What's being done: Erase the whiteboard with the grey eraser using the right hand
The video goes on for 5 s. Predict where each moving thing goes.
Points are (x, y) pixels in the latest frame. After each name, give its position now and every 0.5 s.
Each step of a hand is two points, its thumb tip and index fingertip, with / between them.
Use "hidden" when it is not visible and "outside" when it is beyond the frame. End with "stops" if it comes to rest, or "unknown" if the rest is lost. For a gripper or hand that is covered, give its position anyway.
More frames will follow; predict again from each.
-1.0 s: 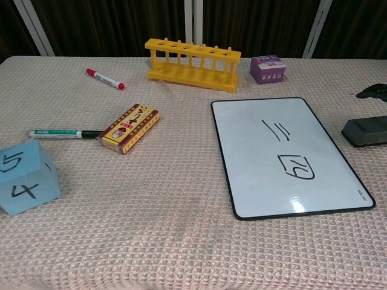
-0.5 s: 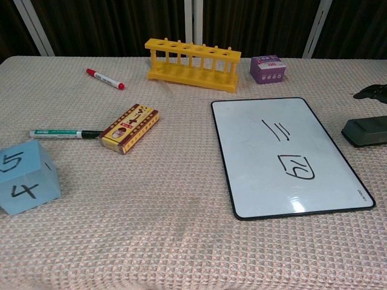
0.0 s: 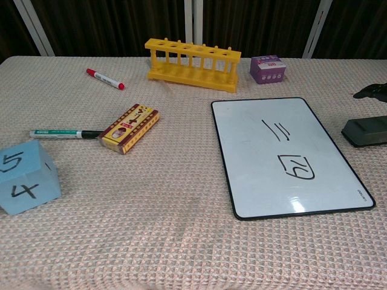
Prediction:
grey eraser: (372, 130) (372, 130) (371, 129) (369, 127) (343, 137) (327, 171) (308, 171) (285, 146) (273, 124) (266, 111) (274, 115)
right robot hand: (386, 140)/(354, 97) (383, 143)/(347, 97) (379, 141)/(348, 108) (375, 137)/(352, 115) (349, 150)/(324, 126) (337, 183)/(306, 160) (317, 182)/(288, 160) (291, 157)/(266, 135) (277, 135)/(256, 113) (269, 121)/(251, 101) (278, 125)/(259, 104)

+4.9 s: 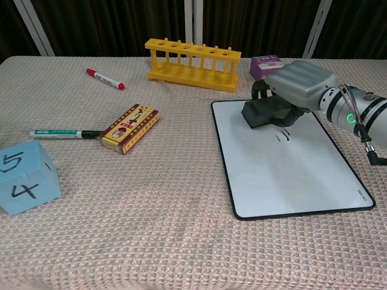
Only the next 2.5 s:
grey eraser: (268, 111) (296, 130) (321, 158) (351, 132) (385, 112) (381, 126)
right robot hand: (272, 121)/(254, 100) (299, 141)/(278, 120) (327, 170)/(300, 148) (355, 146)/(328, 121) (386, 123)/(376, 100) (386, 130)/(371, 84)

